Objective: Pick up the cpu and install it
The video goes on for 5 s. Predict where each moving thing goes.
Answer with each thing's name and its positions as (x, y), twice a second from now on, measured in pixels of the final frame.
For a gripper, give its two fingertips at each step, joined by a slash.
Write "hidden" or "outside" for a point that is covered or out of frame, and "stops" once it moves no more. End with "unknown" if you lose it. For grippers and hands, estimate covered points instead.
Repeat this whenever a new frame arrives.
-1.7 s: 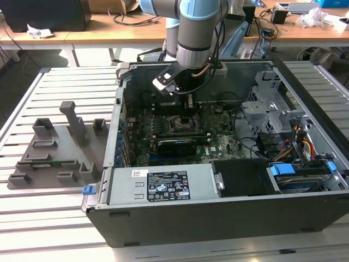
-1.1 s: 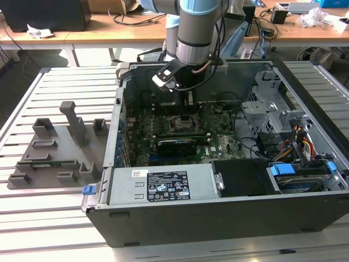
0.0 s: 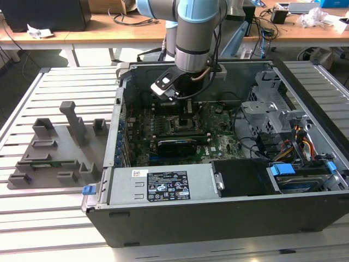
gripper: (183, 126)/(183, 126) (185, 126)/(185, 126) (186, 126)/(186, 125) (186, 120)/(186, 120) (187, 113)/(187, 113) (187, 107)/(187, 107) (188, 103)/(188, 103) stops

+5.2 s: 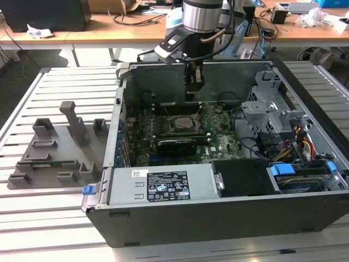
metal CPU socket retention frame: (203, 115) (203, 115) (203, 115) (203, 115) (203, 115) (203, 115) (203, 115) (203, 115) (197, 117) (186, 122) (184, 123)
gripper: (189, 102)/(189, 102) (199, 101)/(199, 101) (212, 100)/(212, 100) (221, 101)/(221, 101) (221, 104)/(220, 104) (220, 107)/(220, 107) (219, 111)/(219, 111) (219, 113)/(218, 113) (218, 113)/(218, 113) (213, 113)/(213, 113) (208, 113)/(208, 113)

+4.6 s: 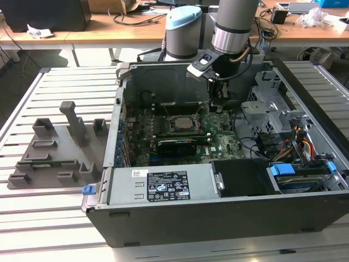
gripper: (212, 113)/(212, 113) (207, 113)/(207, 113) (202, 114)/(202, 114) (200, 114)/(200, 114) (195, 116)/(195, 116) (185, 119)/(185, 119) (180, 122)/(180, 122) (176, 125)/(176, 125) stops

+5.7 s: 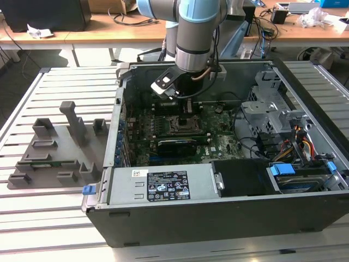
gripper: (183, 126)/(183, 126) (186, 124)/(186, 124) (187, 112)/(187, 112) (188, 107)/(188, 107) stops

